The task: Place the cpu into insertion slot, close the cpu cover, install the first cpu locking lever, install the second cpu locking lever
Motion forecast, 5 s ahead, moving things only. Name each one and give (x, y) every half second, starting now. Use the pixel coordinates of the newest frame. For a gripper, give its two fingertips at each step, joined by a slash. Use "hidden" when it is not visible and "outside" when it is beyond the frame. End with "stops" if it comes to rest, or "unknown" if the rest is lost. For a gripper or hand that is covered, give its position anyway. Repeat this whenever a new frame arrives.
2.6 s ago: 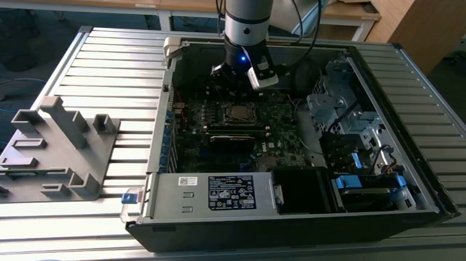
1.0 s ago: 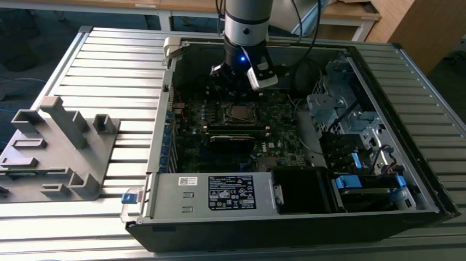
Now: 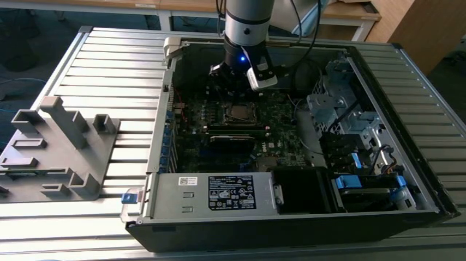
gripper: (238, 102)/(238, 102) (238, 100)/(238, 100) (238, 99)/(238, 99) (238, 99)/(238, 99) (236, 99)/(236, 99) (233, 99)/(233, 99) (229, 99)/(229, 99) (228, 99)/(228, 99) (228, 99)/(228, 99) (226, 99)/(226, 99) (224, 99)/(223, 99)

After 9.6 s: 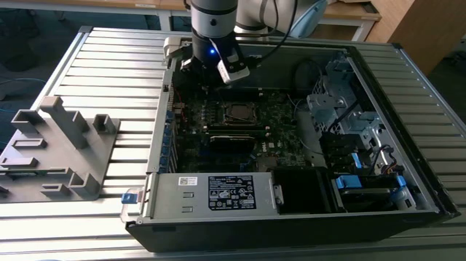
gripper: (214, 98)/(214, 98) (214, 96)/(214, 96) (214, 95)/(214, 95) (214, 94)/(214, 94) (213, 93)/(213, 93) (212, 92)/(212, 92) (212, 91)/(211, 91) stops

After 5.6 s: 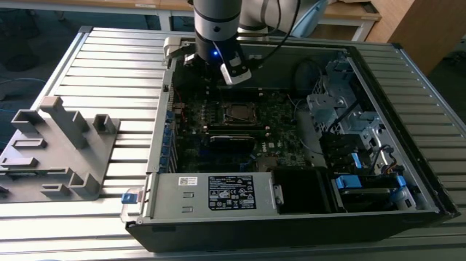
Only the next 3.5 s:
metal CPU locking lever: (220, 94) (221, 93) (223, 93) (226, 92) (228, 93) (231, 94) (234, 95) (237, 96)
gripper: (216, 88)/(216, 88) (218, 88)/(218, 88) (221, 88)/(221, 88) (223, 88)/(223, 88) stops

